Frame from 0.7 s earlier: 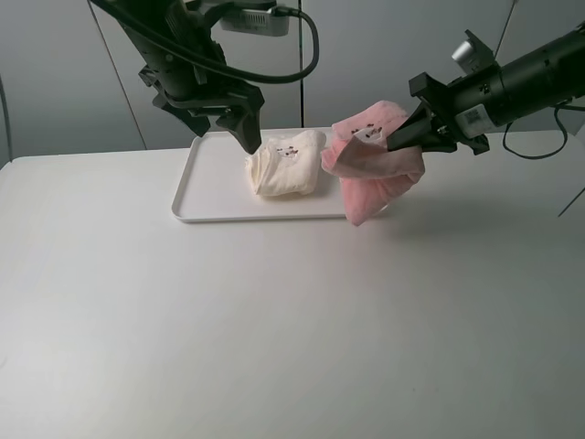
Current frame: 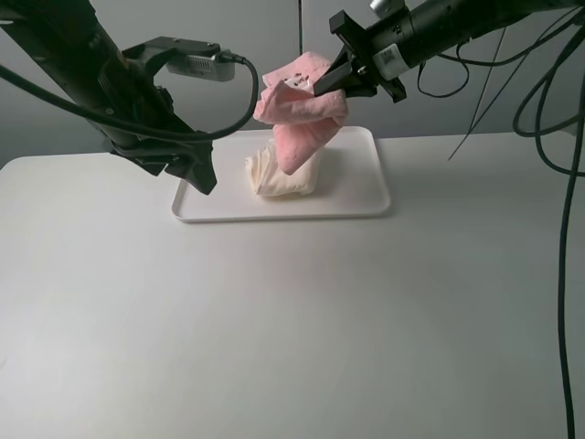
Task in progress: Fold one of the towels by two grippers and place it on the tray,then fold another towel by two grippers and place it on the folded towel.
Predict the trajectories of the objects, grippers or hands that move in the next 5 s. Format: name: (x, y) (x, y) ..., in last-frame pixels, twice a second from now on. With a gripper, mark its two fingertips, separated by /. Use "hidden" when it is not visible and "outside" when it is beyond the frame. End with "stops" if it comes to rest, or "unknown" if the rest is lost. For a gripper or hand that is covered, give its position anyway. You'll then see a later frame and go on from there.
pink towel: (302, 108) (268, 101) (263, 127) (279, 158) stops
left gripper: (156, 176)/(207, 194) (160, 170)/(211, 189) (162, 166)/(213, 186) (161, 169)/(211, 188) (150, 148)/(199, 167) (68, 177)/(129, 185) outside outside outside outside outside
right gripper: (314, 89)/(315, 95) (282, 81)/(283, 87) (277, 110)/(279, 115) (281, 141)/(308, 158) (322, 82)/(373, 88) (400, 76)/(468, 65) outside outside outside outside outside

